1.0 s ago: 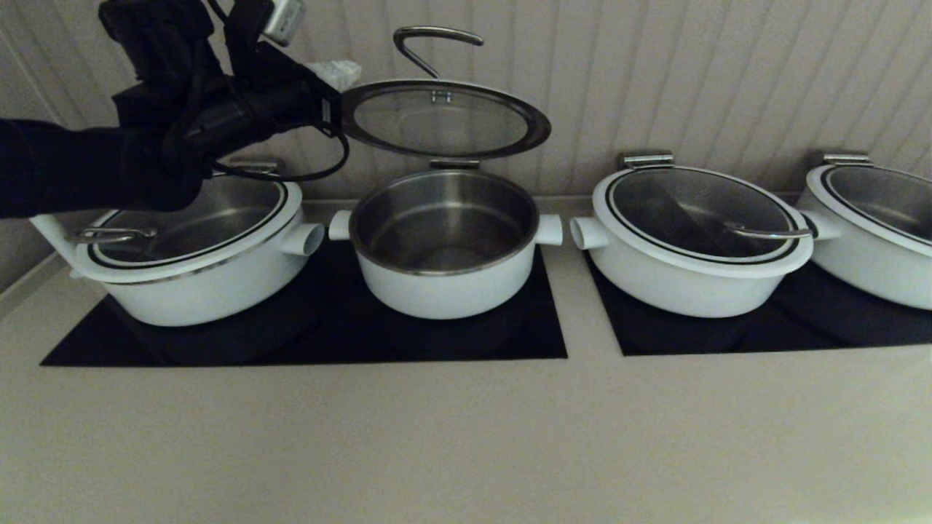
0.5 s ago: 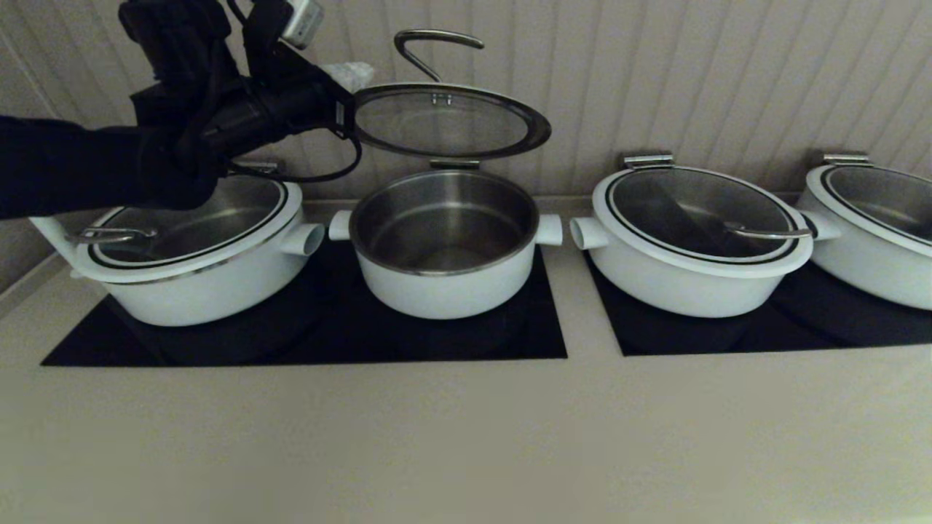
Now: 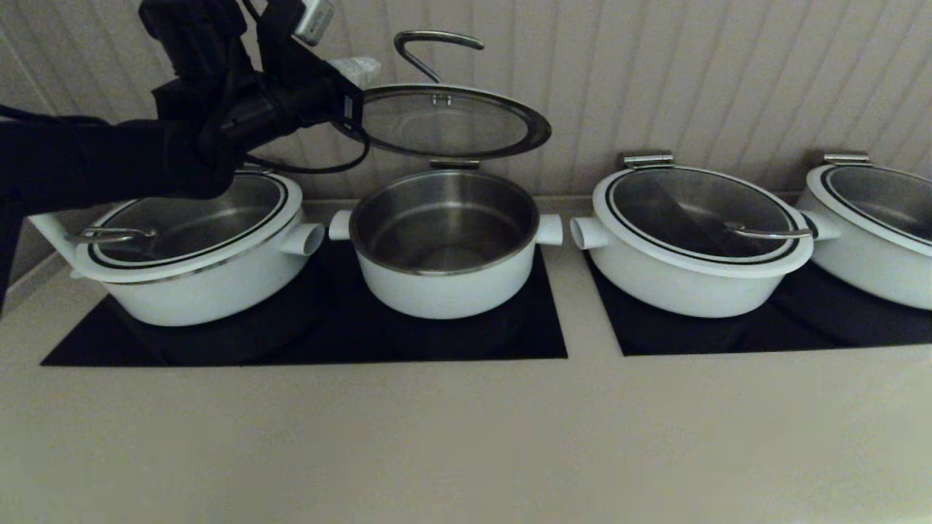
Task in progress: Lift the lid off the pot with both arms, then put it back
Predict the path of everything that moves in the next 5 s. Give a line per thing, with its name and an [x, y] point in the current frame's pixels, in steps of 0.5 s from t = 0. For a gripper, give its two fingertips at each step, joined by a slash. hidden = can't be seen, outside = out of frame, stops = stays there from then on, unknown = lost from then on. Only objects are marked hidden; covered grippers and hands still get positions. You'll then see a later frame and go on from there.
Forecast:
glass pot lid with white rim and metal handle: [446, 119] [446, 122] [446, 127] [444, 133] [444, 138] [444, 146] [443, 155] [443, 164] [443, 173] [443, 184] [443, 196]
robot's left gripper: [378, 62]/[380, 63] [381, 65]/[383, 67] [375, 82]/[377, 84] [370, 95]/[372, 97] [373, 105]/[375, 107] [377, 114]/[379, 116] [374, 139]/[376, 140] [373, 153]/[375, 154] [382, 166]/[384, 167] [391, 181]/[392, 182] [392, 200]/[393, 202]

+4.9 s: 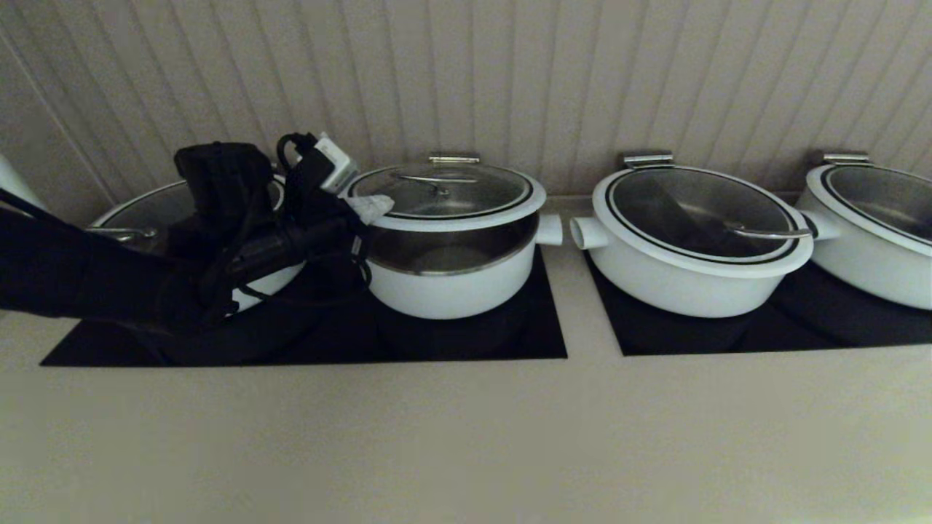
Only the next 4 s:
glass pot lid with white rim and metal handle: [443, 195] [443, 202] [443, 204] [443, 210] [443, 215] stops
robot's left gripper: [392, 198]/[393, 200] [392, 215]/[394, 217] [392, 217]/[394, 218] [394, 230]/[395, 232] [396, 247]/[398, 248] [396, 257]/[397, 258] [385, 238]/[387, 239] [333, 171]/[335, 173] [258, 140]/[261, 142]

